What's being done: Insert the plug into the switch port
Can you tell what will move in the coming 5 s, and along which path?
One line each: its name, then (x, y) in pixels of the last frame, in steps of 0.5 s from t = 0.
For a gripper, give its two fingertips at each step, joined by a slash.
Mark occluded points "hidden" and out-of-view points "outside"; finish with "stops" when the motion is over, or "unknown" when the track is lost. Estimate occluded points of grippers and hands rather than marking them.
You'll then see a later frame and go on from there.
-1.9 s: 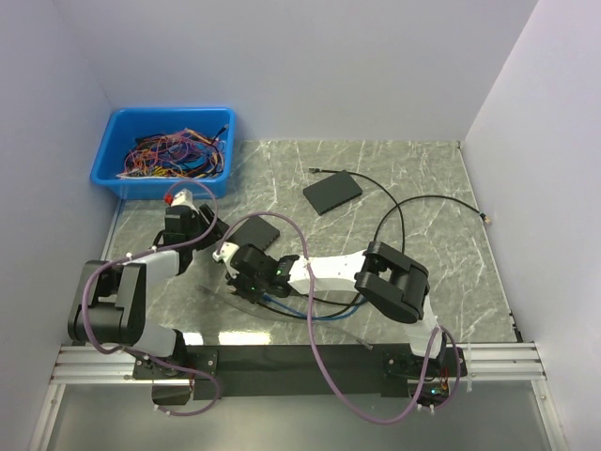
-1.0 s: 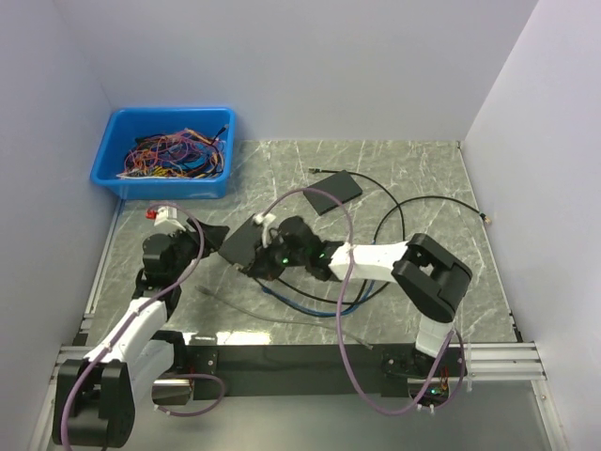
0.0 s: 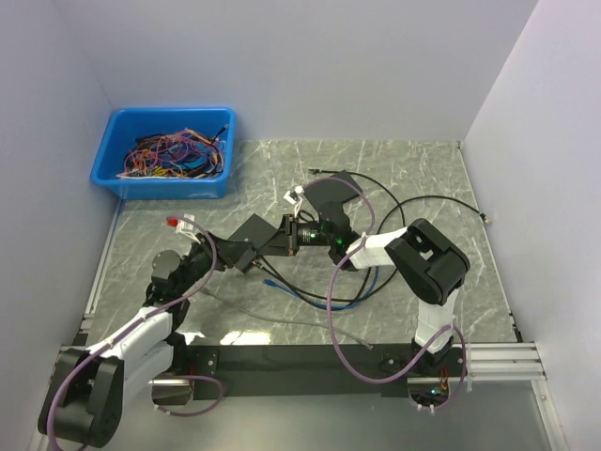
robot's right gripper: (257, 251)/(257, 251) (257, 251)/(257, 251) (259, 248)/(270, 241) (257, 248)/(266, 241) (256, 249)/(265, 242) (251, 246)/(259, 239) (251, 246)/(255, 243) (251, 245)/(257, 241) (252, 244)/(254, 243) (254, 246)/(254, 246) (262, 243)/(262, 243)

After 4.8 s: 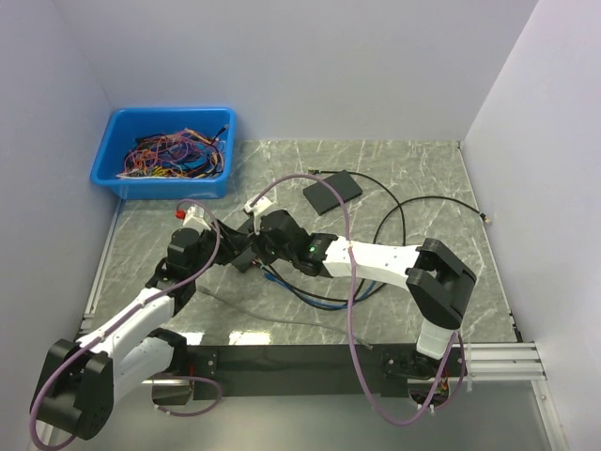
blue ethernet cable: (335, 285) (344, 290) (346, 291) (345, 290) (345, 290) (345, 290) (345, 291) (345, 292) stops
robot's left gripper: (246, 242)/(253, 237) (230, 235)/(242, 227) (228, 222)/(239, 215) (237, 225)/(246, 219) (239, 224)/(248, 218) (241, 223)/(249, 218) (245, 222)/(253, 219) (249, 221)/(257, 218) (252, 222)/(260, 220) stops
robot's right gripper: (255, 247)/(255, 247) (277, 250)/(277, 250) (278, 260)/(278, 260) (273, 259)/(273, 259) (272, 258)/(272, 258) (270, 260)/(270, 260) (270, 261)/(270, 261) (271, 262)/(271, 262) (273, 263)/(273, 263) stops

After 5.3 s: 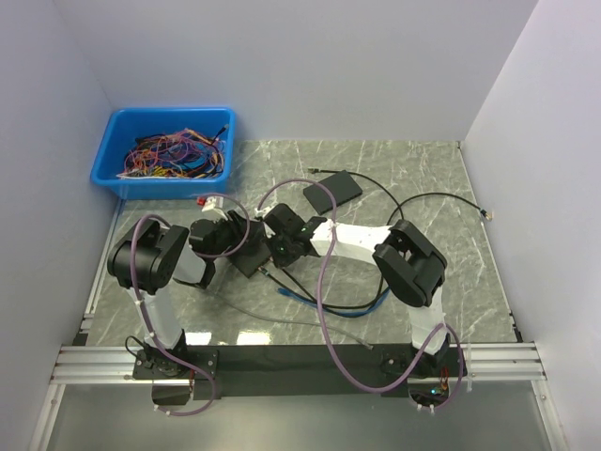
blue ethernet cable: (349, 294) (352, 289) (350, 283) (349, 279) (349, 279) (349, 279) (349, 279) (349, 279) (347, 278) (341, 264) (334, 239)
robot's left gripper: (254, 227)/(262, 226) (255, 228)/(263, 227) (268, 234)/(275, 234) (265, 232)/(272, 231) (263, 234)/(272, 232) (237, 226)/(249, 223) (226, 235)/(237, 231) (229, 239)/(240, 236) (230, 240)/(241, 237) (237, 237)/(248, 233) (265, 201)/(274, 198)
robot's right gripper: (278, 262)/(278, 262) (280, 260)/(280, 260) (276, 247)/(276, 247) (272, 246)/(280, 239) (269, 235)/(284, 223) (289, 263)/(305, 254) (377, 238)/(392, 242) (391, 243)/(403, 247) (396, 246)/(396, 246) (400, 220)/(400, 220) (373, 176)/(373, 176)

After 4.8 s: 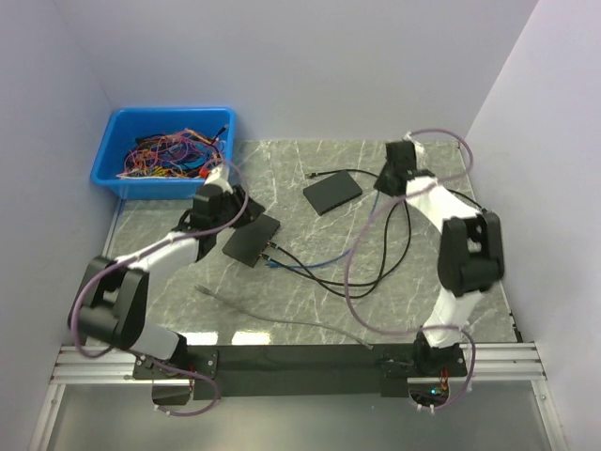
black network switch: (252, 238) (252, 238) (252, 238) (250, 239) (244, 250) (238, 253) stops
black network switch: (332, 192) (332, 192) (332, 192) (315, 195) (291, 213) (284, 219) stops
black cable: (352, 237) (352, 237) (352, 237) (352, 237) (345, 243) stops
blue ethernet cable: (336, 242) (330, 234) (329, 233) (326, 239) (301, 257) (298, 259) (313, 250) (291, 269) (289, 268) (287, 269) (284, 271)
robot's left gripper: (254, 212)/(263, 208) (280, 206)/(288, 202) (295, 202)/(302, 199) (297, 213)/(304, 210) (282, 242)/(289, 239) (269, 241)/(277, 239) (277, 209)/(285, 208) (280, 197)/(288, 196) (281, 200)/(288, 199) (274, 205)/(279, 205) (269, 202)/(273, 204)
robot's right gripper: (381, 187)/(381, 187) (370, 182)/(370, 182) (359, 187)/(359, 187) (342, 190)/(342, 190) (313, 202)/(313, 202) (329, 206)/(329, 206) (338, 189)/(338, 189) (298, 211)/(298, 211) (291, 209)/(291, 209) (285, 218)/(285, 218) (281, 214)/(281, 214)

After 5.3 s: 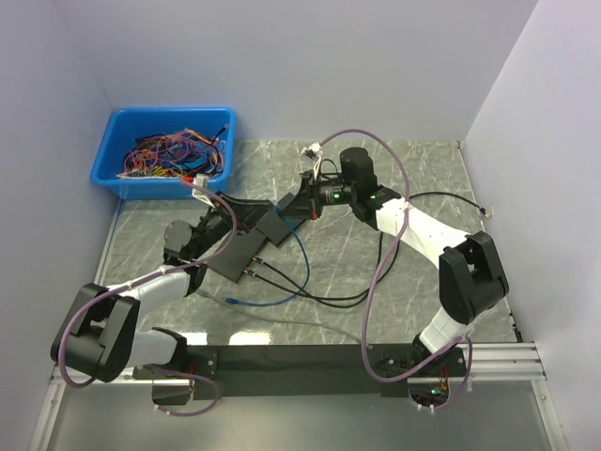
blue ethernet cable: (282, 272) (281, 272) (281, 273) (280, 275) (279, 278) (278, 281) (278, 281) (278, 281) (280, 283) (293, 299) (295, 305)
grey ethernet cable: (284, 319) (284, 319) (284, 319) (284, 320) (283, 320) (283, 321) (283, 321) (283, 321) (282, 322) (280, 332) (280, 336)
robot's left gripper: (270, 202)/(273, 204) (268, 203)/(272, 204) (269, 204)/(273, 204) (269, 203)/(270, 203) (263, 209)/(264, 208) (263, 211)/(264, 210) (263, 211)/(264, 210) (263, 210)/(264, 209) (253, 212)/(263, 204) (242, 207)/(252, 200) (255, 193)/(263, 188)
robot's right gripper: (279, 215)/(279, 215) (278, 218)/(278, 218) (275, 222)/(275, 222) (274, 222)/(276, 219) (264, 215)/(272, 207) (264, 223)/(270, 217) (263, 224)/(267, 220) (264, 222)/(265, 220) (270, 222)/(272, 221) (295, 245)/(298, 244) (298, 253)/(301, 252)

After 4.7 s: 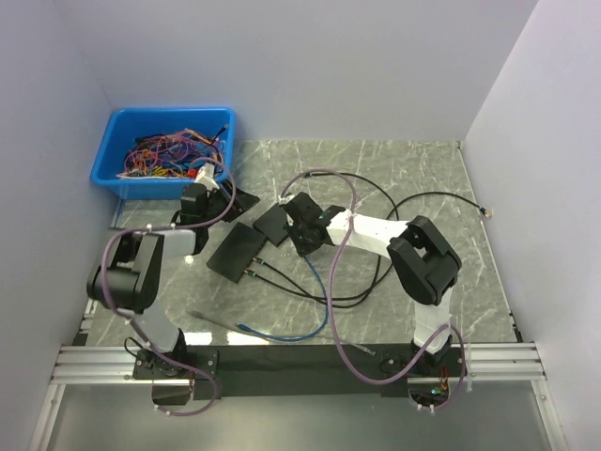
blue ethernet cable: (299, 307) (292, 303) (289, 300) (287, 298) (284, 295) (283, 295) (282, 294) (294, 297) (321, 298) (335, 294) (334, 294)
robot's left gripper: (249, 204)/(258, 198) (256, 190)/(264, 187) (261, 193)/(269, 191) (264, 205)/(271, 202) (265, 206)/(272, 203) (266, 207)/(273, 205) (267, 207)/(274, 206) (271, 209)/(278, 208) (277, 214)/(284, 215) (283, 216)/(290, 218) (285, 215)/(292, 216)
robot's right gripper: (300, 253)/(302, 252) (295, 249)/(297, 248) (291, 243)/(293, 242) (290, 241)/(292, 240) (286, 242)/(288, 241) (287, 239)/(289, 238) (287, 240)/(289, 239) (294, 238)/(296, 236) (304, 237)/(306, 236) stops

